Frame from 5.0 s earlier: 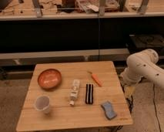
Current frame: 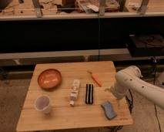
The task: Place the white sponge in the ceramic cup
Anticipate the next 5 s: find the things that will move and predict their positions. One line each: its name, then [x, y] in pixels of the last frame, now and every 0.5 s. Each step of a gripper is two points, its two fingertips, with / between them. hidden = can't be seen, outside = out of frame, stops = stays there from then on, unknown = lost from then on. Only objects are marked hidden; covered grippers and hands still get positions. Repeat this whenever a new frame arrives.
robot's right gripper: [119, 106]/[106, 91] [118, 107]/[105, 92] [117, 108]/[104, 94] [117, 109]/[103, 94] [116, 109]/[103, 95] [116, 110]/[102, 96] [116, 110]/[102, 97] [116, 111]/[102, 97] stops

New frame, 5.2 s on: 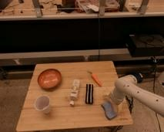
robot's right gripper: [117, 111]/[104, 97] [117, 110]/[100, 102] [117, 109]/[100, 107] [116, 109]/[99, 109] [116, 108]/[99, 108] [116, 108]/[99, 108] [116, 108]/[99, 107] [116, 107]/[99, 107] stops

